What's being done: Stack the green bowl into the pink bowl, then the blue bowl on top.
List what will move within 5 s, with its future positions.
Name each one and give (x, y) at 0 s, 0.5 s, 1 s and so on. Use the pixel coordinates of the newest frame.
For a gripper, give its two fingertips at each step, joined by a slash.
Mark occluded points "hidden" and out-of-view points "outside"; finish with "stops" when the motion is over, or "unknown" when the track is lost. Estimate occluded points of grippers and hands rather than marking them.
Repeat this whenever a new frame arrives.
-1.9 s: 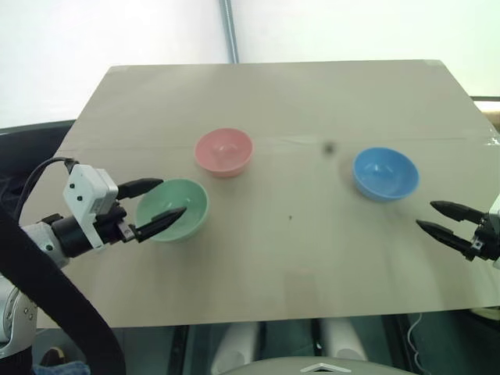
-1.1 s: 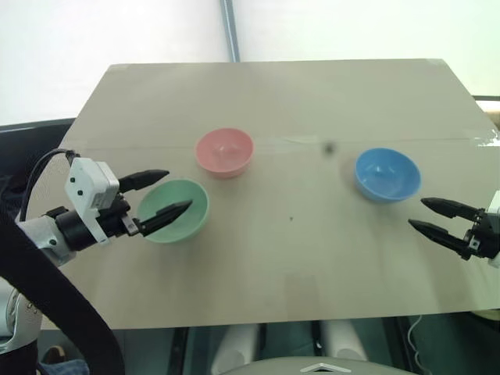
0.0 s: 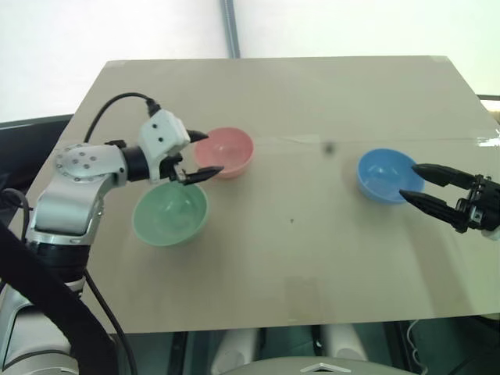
pink bowl: (224, 152) (224, 152) (234, 154) (284, 166) (278, 206) (275, 211) (272, 215) (275, 214) (278, 211) stops
green bowl: (172, 211) (167, 216) (166, 218) (166, 218) (166, 215) (162, 217) (159, 220) (160, 219) (162, 217) (166, 210) (172, 200)
left gripper: (209, 136)/(224, 167) (223, 158)/(232, 184) (240, 170)/(245, 178) (276, 197)/(275, 203) (262, 234)/(256, 238) (253, 196)/(247, 218) (243, 159)/(237, 199) (196, 184)/(190, 226) (146, 225)/(139, 267) (152, 225)/(146, 258) (163, 220)/(165, 235)
right gripper: (411, 167)/(398, 191) (416, 152)/(401, 177) (418, 152)/(402, 178) (421, 150)/(405, 175) (423, 148)/(405, 173) (419, 152)/(404, 177) (416, 155)/(402, 182) (404, 165)/(394, 193) (392, 173)/(385, 204) stops

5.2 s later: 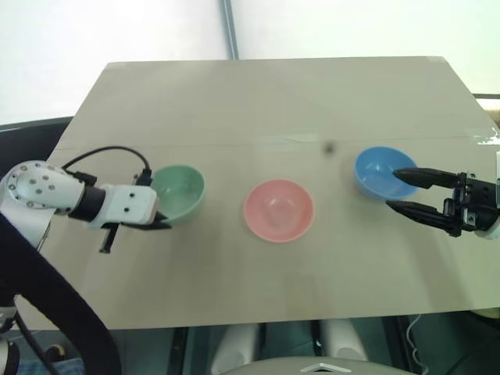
green bowl: (174, 195) (245, 154) (283, 199) (279, 207) stops
blue bowl: (385, 173) (390, 173) (390, 173) (387, 173) (384, 172) (388, 175) (389, 175) (382, 170) (382, 168) (384, 167) (345, 169)
left gripper: (168, 218)/(172, 227) (238, 185)/(240, 193) (276, 208)/(259, 227) (236, 167)/(227, 195) (180, 123)/(192, 149) (172, 155)/(178, 185) (176, 159)/(180, 192) (178, 157)/(181, 191) (180, 157)/(183, 191) stops
right gripper: (392, 172)/(385, 202) (393, 168)/(386, 199) (393, 165)/(385, 195) (390, 167)/(382, 194) (386, 167)/(377, 191) (383, 178)/(375, 195) (383, 181)/(378, 190) (377, 172)/(372, 187) (386, 183)/(378, 209) (380, 193)/(375, 198) (351, 200)/(346, 204)

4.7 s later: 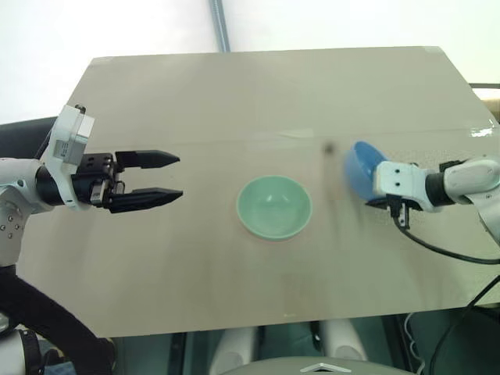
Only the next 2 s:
pink bowl: (278, 211) (278, 211) (275, 211) (271, 208) (269, 206)
blue bowl: (370, 173) (328, 167) (288, 182) (270, 191) (269, 196)
right gripper: (370, 200)/(364, 204) (338, 200)/(334, 205) (300, 212)/(302, 218) (280, 207)/(288, 221) (326, 166)/(328, 188)

